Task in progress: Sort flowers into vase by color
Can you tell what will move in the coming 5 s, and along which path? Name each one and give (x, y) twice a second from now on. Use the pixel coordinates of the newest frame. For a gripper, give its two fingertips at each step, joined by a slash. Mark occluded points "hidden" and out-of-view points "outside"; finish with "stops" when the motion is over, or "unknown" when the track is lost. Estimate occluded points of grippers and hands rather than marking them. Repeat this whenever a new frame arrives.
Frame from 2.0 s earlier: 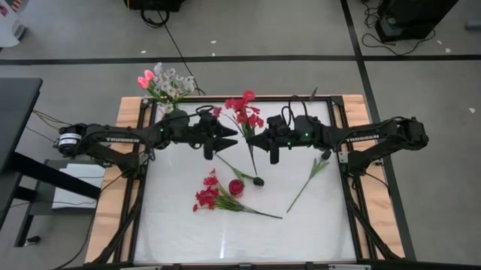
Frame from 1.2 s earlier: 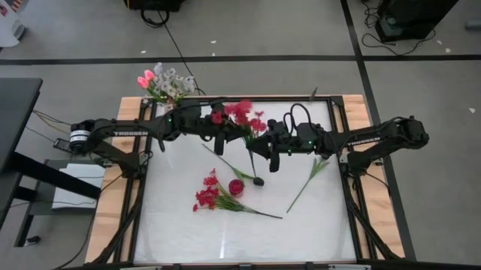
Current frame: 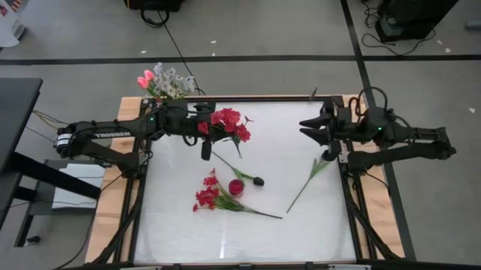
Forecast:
small red flower bunch: (228, 130) (228, 147) (234, 156) (238, 160) (239, 162) (241, 164) stops
black tulip: (312, 175) (312, 175) (312, 175) (312, 175) (312, 175) (312, 175) (312, 175) (312, 175) (312, 176) (311, 178) (292, 161)
robot's left gripper: (236, 133)/(236, 134) (237, 150)/(237, 151) (240, 159)/(240, 160) (241, 165)/(241, 165) (240, 162)/(240, 171) (227, 157)/(226, 174) (197, 146)/(197, 163) (189, 152)/(193, 166) (186, 152)/(189, 167) (181, 152)/(183, 168) (184, 147)/(188, 162)
robot's right gripper: (300, 130)/(299, 124) (309, 128)/(308, 122) (311, 130)/(310, 124) (311, 130)/(310, 124) (307, 125)/(308, 122) (301, 139)/(305, 139) (305, 159)/(310, 160) (315, 170)/(321, 170) (310, 177)/(315, 178) (310, 176)/(311, 176) (292, 164)/(292, 164)

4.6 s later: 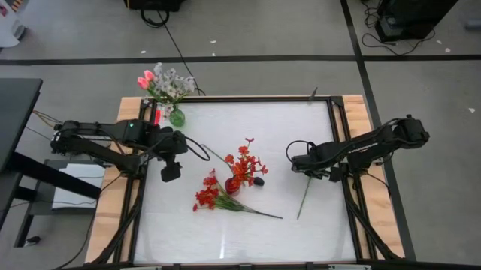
black tulip: (310, 178) (288, 157) (264, 123) (254, 108) (253, 111) (253, 112) (234, 116) (216, 129) (213, 147) (221, 155) (227, 163)
robot's left gripper: (179, 152)/(181, 167) (191, 143)/(196, 157) (217, 112)/(224, 125) (237, 105)/(243, 119) (248, 116)/(251, 125) (252, 119)/(252, 119) (238, 112)/(238, 113) (215, 134)/(215, 134) (218, 156)/(218, 156) (226, 161)/(226, 161) (228, 166)/(228, 167)
robot's right gripper: (310, 177)/(311, 177) (288, 157)/(288, 157) (263, 125)/(263, 125) (251, 114)/(251, 114) (250, 116)/(250, 115) (250, 115)/(250, 113) (255, 112)/(259, 103) (274, 107)/(281, 99) (278, 108)/(284, 100) (277, 110)/(284, 102) (277, 113)/(282, 104)

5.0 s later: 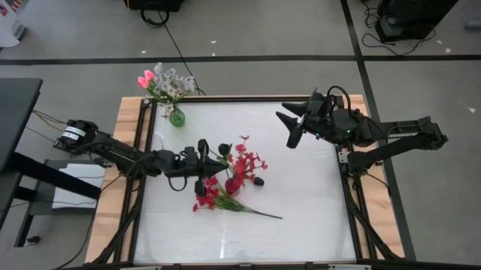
black tulip: (227, 162) (221, 177) (220, 183) stops
black tulip: (238, 170) (238, 170) (238, 170) (238, 170) (238, 170) (238, 170) (238, 170) (238, 167) (239, 159) (246, 124) (253, 104)
robot's left gripper: (228, 166)/(228, 167) (230, 174)/(229, 183) (218, 180)/(215, 194) (206, 161)/(204, 172) (208, 136)/(206, 146) (224, 145)/(220, 153) (230, 162)/(224, 169) (232, 163)/(228, 168) (231, 160)/(231, 160) (239, 128)/(239, 128) (248, 117)/(248, 117)
robot's right gripper: (277, 113)/(282, 104) (276, 114)/(282, 105) (276, 116)/(281, 108) (278, 121)/(282, 113) (289, 115)/(293, 108) (289, 118)/(293, 112) (289, 120)/(293, 114) (289, 120)/(293, 115) (288, 121)/(292, 116) (281, 128)/(285, 122) (263, 121)/(267, 117)

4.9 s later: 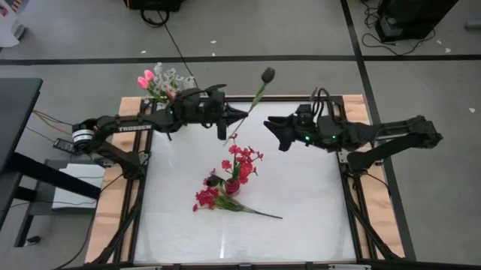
black tulip: (253, 103) (254, 108) (256, 113) (256, 117) (253, 118) (253, 118) (252, 115) (242, 107) (224, 120) (205, 134) (205, 140)
robot's left gripper: (247, 115)/(247, 115) (250, 129)/(250, 129) (250, 127)/(250, 131) (250, 125)/(250, 131) (252, 126)/(253, 130) (253, 131)/(253, 131) (252, 129)/(252, 130) (244, 113)/(244, 113) (223, 119)/(223, 119) (211, 145)/(211, 146) (219, 152)/(219, 152)
robot's right gripper: (265, 122)/(269, 118) (250, 122)/(253, 118) (250, 121)/(251, 121) (251, 121)/(251, 121) (246, 125)/(246, 124) (246, 127)/(246, 125) (246, 127)/(246, 123) (258, 116)/(258, 112) (274, 116)/(274, 111) (269, 119)/(271, 115) (268, 119)/(269, 116)

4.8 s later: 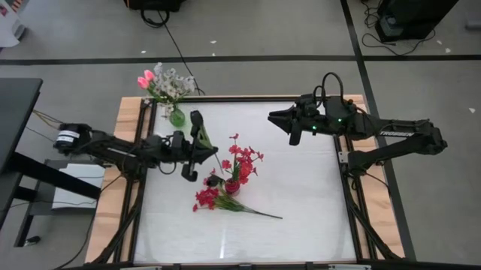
black tulip: (205, 140) (206, 141) (211, 148) (215, 155) (219, 162) (222, 162) stops
robot's left gripper: (217, 149)/(217, 150) (218, 151)/(218, 151) (223, 158)/(223, 158) (228, 166)/(228, 166) (232, 171)/(229, 180) (219, 171)/(217, 183) (205, 172)/(204, 183) (204, 168)/(203, 178) (203, 162)/(204, 170) (204, 165)/(205, 171) (197, 157)/(198, 162)
robot's right gripper: (268, 118)/(270, 114) (268, 122)/(269, 118) (269, 124)/(270, 120) (269, 124)/(270, 119) (269, 126)/(269, 123) (266, 165)/(268, 159) (252, 206)/(254, 197) (245, 216)/(248, 206) (245, 215)/(247, 208) (250, 221)/(250, 220) (257, 217)/(257, 216)

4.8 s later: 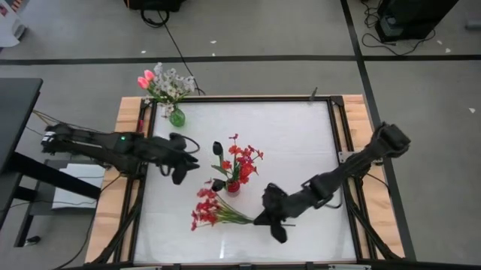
large red flower bunch: (228, 211) (232, 160) (235, 112) (236, 89) (232, 99) (223, 133) (222, 167) (238, 167) (238, 170) (237, 170) (240, 167)
robot's left gripper: (198, 161)/(200, 167) (199, 142)/(197, 148) (215, 130)/(214, 140) (240, 100)/(246, 115) (245, 106)/(245, 107) (240, 145)/(240, 146) (231, 179)/(231, 180) (235, 176)/(235, 176) (233, 175)/(233, 175) stops
robot's right gripper: (254, 224)/(254, 224) (261, 188)/(261, 187) (254, 145)/(254, 144) (252, 124)/(252, 124) (252, 122)/(252, 120) (267, 101)/(271, 94) (273, 94)/(277, 87) (272, 107)/(276, 101) stops

